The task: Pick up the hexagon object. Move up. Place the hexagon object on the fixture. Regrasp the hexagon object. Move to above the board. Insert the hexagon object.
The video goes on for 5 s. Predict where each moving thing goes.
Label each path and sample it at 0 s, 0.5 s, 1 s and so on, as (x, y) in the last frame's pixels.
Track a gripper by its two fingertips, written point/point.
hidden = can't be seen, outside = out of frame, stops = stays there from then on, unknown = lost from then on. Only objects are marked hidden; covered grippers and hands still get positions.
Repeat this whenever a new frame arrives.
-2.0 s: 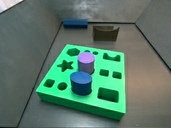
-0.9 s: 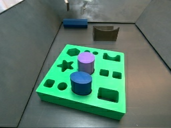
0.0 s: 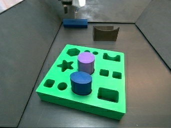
blue hexagonal peg: (75, 23) (75, 23) (75, 23) (76, 24) (74, 23) (74, 21) (74, 16) hidden hidden hidden hidden
gripper: (76, 18)/(67, 14) (74, 26)/(70, 21) (73, 30)/(71, 24) (73, 29)/(72, 26) (71, 27)/(71, 25) (71, 26)/(71, 23) (71, 19)/(70, 17) (70, 13)/(70, 11) (70, 3)/(69, 1) outside outside

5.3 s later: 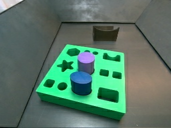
blue hexagonal peg: hidden hidden hidden (106, 1) (106, 6) (106, 14) (107, 20) (107, 20) (107, 25) stops
gripper: outside outside (103, 2)/(95, 3) (112, 3)/(104, 4) (113, 4)/(105, 4) (111, 19)/(103, 19) (111, 24)/(104, 24) (112, 24)/(104, 24) (119, 18)/(101, 18) (122, 2)/(103, 2) outside

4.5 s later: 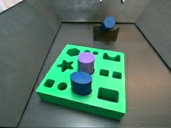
gripper: (122, 2)/(103, 2) outside outside outside outside outside outside outside (120, 5)/(101, 4) (117, 19)/(100, 18) (113, 27)/(103, 27)

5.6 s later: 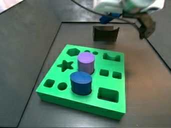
blue hexagonal peg: (110, 16) (114, 4) (110, 0) (94, 0) (85, 0) (83, 1) (77, 4) (74, 12) (74, 21) (72, 27) (69, 31)
gripper: (116, 17)/(108, 17) (121, 4)/(112, 3) outside outside outside outside outside (82, 6)/(68, 5) (81, 14)/(68, 14) (80, 22)/(67, 21) (78, 25)/(66, 25)

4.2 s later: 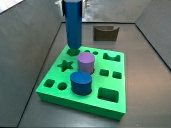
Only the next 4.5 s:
blue hexagonal peg: (73, 24) (71, 28) (69, 32) (68, 32) (69, 32) (70, 32) (71, 32) (75, 31) (72, 35) (67, 41)
green shape board: (84, 80) (84, 80) (84, 80) (84, 80) (84, 80) (84, 80) (84, 80) (84, 80) (84, 81) (83, 83)
blue oval peg: (81, 83) (81, 83) (81, 83) (81, 83) (81, 83) (81, 83) (81, 83) (81, 83) (81, 85) (80, 87)
gripper: (81, 17)/(68, 16) (80, 25)/(68, 25) (73, 25)/(61, 25) (73, 25)/(61, 26) (75, 26)/(64, 25) (74, 27)/(65, 24) (74, 26)/(67, 23) (78, 26)/(72, 22) (75, 26)/(69, 22) (69, 36)/(62, 33)

